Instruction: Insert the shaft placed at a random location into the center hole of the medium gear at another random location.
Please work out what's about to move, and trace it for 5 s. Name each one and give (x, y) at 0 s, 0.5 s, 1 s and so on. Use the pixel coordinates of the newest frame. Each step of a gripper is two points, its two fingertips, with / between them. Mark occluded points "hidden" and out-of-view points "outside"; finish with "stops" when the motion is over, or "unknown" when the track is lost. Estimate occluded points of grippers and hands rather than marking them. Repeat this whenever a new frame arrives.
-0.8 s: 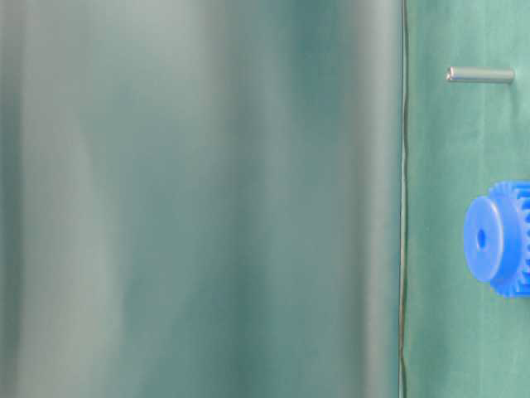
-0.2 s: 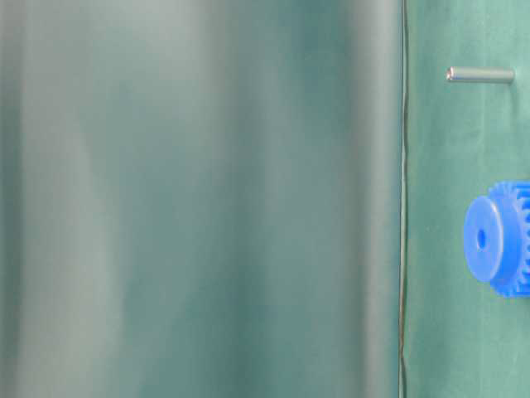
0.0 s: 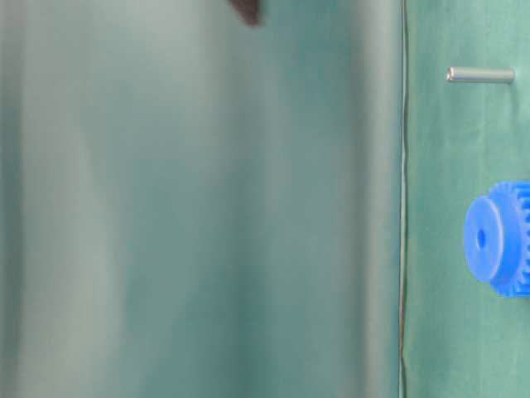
metal shaft: (480, 75) (480, 75) (480, 75) (480, 75) (453, 78) (417, 82) (404, 101) (394, 133) (394, 216) (399, 235) (428, 238)
black robot gripper: (253, 23)/(248, 20) (380, 77)/(364, 75) (415, 82)/(404, 79) (450, 86)/(443, 83) (428, 90)/(423, 87) (391, 94)/(386, 91) (378, 114)/(373, 110) (368, 146)/(363, 142) (364, 229)/(359, 226) (368, 249)/(363, 246) (397, 254)/(392, 250)

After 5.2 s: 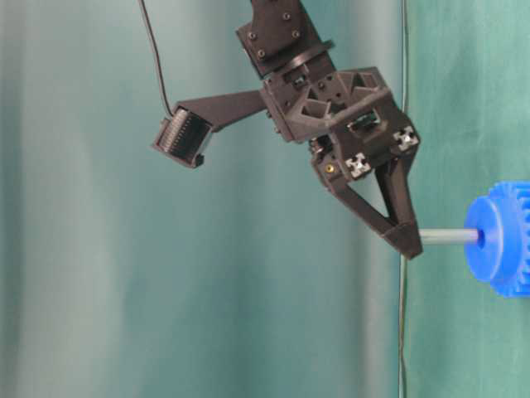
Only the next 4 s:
metal shaft: (446, 236) (449, 237) (412, 238) (405, 239) (452, 240) (459, 240) hidden hidden hidden
black robot gripper: (414, 253)/(409, 250) (419, 256)/(414, 253) (380, 256)/(375, 253) (374, 255)/(369, 252) (422, 258)/(418, 255) (430, 258)/(425, 255) (456, 255)/(451, 252) (477, 254)/(471, 249) (478, 260)/(463, 249)

